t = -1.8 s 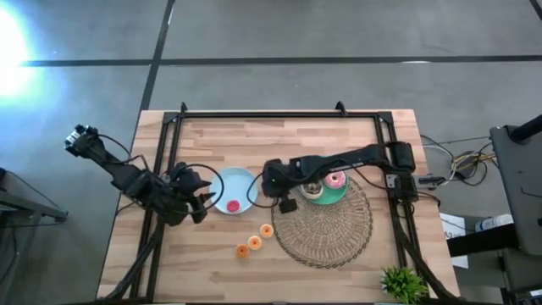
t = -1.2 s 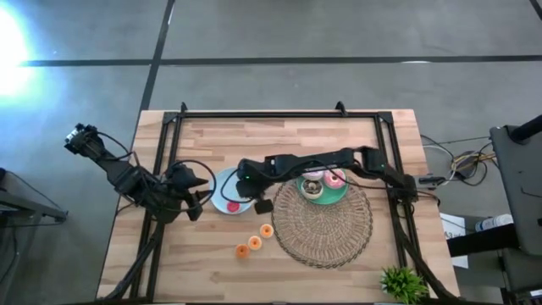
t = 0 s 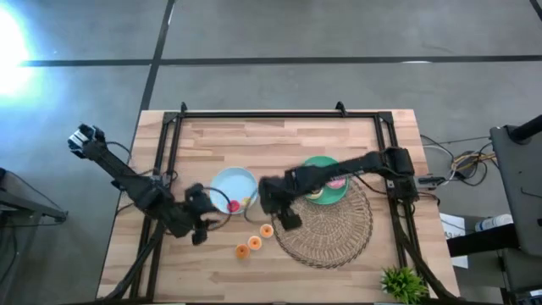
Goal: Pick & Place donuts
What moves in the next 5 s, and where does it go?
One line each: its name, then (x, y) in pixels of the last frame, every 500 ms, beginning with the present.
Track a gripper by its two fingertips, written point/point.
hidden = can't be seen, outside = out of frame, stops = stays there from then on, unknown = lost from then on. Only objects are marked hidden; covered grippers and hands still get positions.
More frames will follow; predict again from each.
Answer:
small red donut: (242, 251) (242, 251) (242, 250) (237, 243) (234, 223) (238, 207) (244, 201) (246, 198) (246, 194) (242, 191) hidden
robot's left gripper: (219, 211)/(220, 219) (236, 246)/(235, 255) (243, 252)/(242, 260) (238, 252)/(238, 252) (232, 219)/(232, 219) (238, 210)/(238, 210) (245, 201)/(245, 201) (245, 200)/(245, 200) (235, 183)/(238, 189) (220, 176)/(225, 182) (215, 176)/(220, 183)
robot's right gripper: (274, 218)/(270, 208) (281, 236)/(276, 226) (287, 238)/(283, 227) (284, 238)/(280, 227) (261, 225)/(258, 213) (247, 209)/(245, 198) (246, 206)/(244, 194) (246, 200)/(245, 194) (248, 192)/(248, 191) (246, 189)/(246, 187) (247, 187)/(250, 182)

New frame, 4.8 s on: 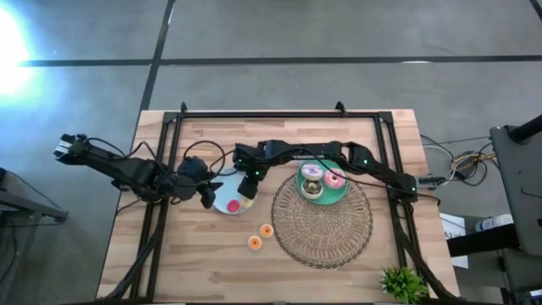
small blue donut: (267, 230) (267, 230) (267, 230) (267, 230) (267, 230) hidden (250, 202) (229, 171) stops
robot's left gripper: (218, 176)/(223, 182) (213, 177)/(218, 185) (211, 180)/(216, 188) (213, 180)/(218, 188) (214, 183)/(219, 190) (214, 183)/(220, 190) (215, 186)/(220, 194) (223, 180)/(228, 189) (223, 173)/(230, 181) (225, 171)/(233, 179) (226, 168)/(232, 173)
robot's right gripper: (246, 187)/(248, 183) (248, 181)/(251, 174) (267, 210)/(263, 203) (277, 243)/(271, 234) (272, 241)/(268, 232) (270, 239)/(267, 232) (250, 205)/(250, 205) (230, 170)/(230, 170) stops

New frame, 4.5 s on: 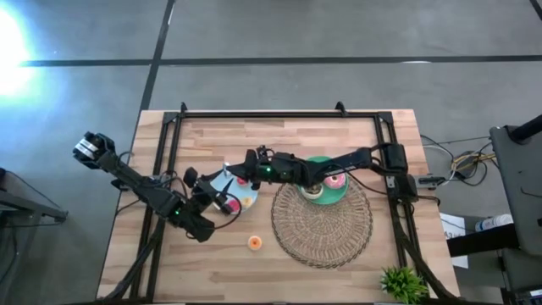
small blue donut: (225, 169) (225, 171) (225, 173) (224, 175) hidden hidden hidden hidden (229, 187) stops
robot's left gripper: (225, 171)/(233, 179) (226, 168)/(232, 173) (230, 173)/(230, 173) (223, 180)/(223, 180) (222, 183)/(222, 183) (223, 184)/(223, 184) (225, 185)/(225, 186) (227, 184)/(228, 191) (224, 193)/(224, 201) (222, 204)/(224, 211) (224, 201)/(226, 209)
robot's right gripper: (227, 167)/(227, 167) (227, 167)/(228, 167) (230, 173)/(231, 174) (262, 167)/(269, 162) (269, 170)/(276, 164) (269, 174)/(276, 168) (270, 174)/(277, 168) (270, 176)/(277, 170) (278, 223)/(276, 211) (265, 256)/(259, 245) (259, 256)/(255, 248)

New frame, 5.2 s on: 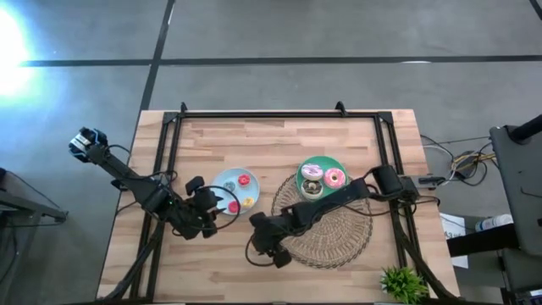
small white donut: hidden hidden (249, 228) (241, 205) (236, 175) (234, 174) (234, 174) (229, 181) (224, 190) hidden hidden
robot's left gripper: (224, 200)/(226, 208) (223, 200)/(225, 207) (223, 200)/(225, 207) (223, 203)/(226, 211) (229, 189)/(234, 196) (232, 178)/(237, 184) (230, 172)/(235, 178) (229, 179)/(229, 179) (223, 195)/(223, 195) (223, 200)/(223, 200) (225, 203)/(227, 209)
robot's right gripper: (258, 255)/(254, 247) (256, 249)/(253, 242) (255, 235)/(255, 235) (237, 202)/(237, 202) (237, 172)/(237, 172) (236, 168)/(236, 168) (235, 170)/(235, 170) (242, 182)/(244, 183) (258, 168)/(264, 164) (260, 171)/(266, 168) (260, 172)/(267, 168)

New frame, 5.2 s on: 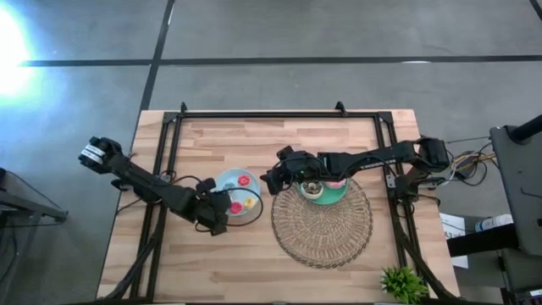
robot's left gripper: (224, 202)/(226, 209) (233, 190)/(236, 198) (234, 188)/(233, 195) (218, 182)/(216, 188) (210, 163)/(210, 168) (209, 160)/(211, 164) (215, 170)/(214, 177) (216, 176)/(215, 183) stops
robot's right gripper: (260, 177)/(266, 173) (301, 178)/(304, 173) (342, 179)/(338, 172) (356, 184)/(351, 177) (349, 184)/(347, 176) (344, 188)/(343, 181) (344, 189)/(343, 181) (344, 189)/(343, 181) (344, 188)/(343, 181) (346, 191)/(345, 184) (345, 193)/(343, 185)

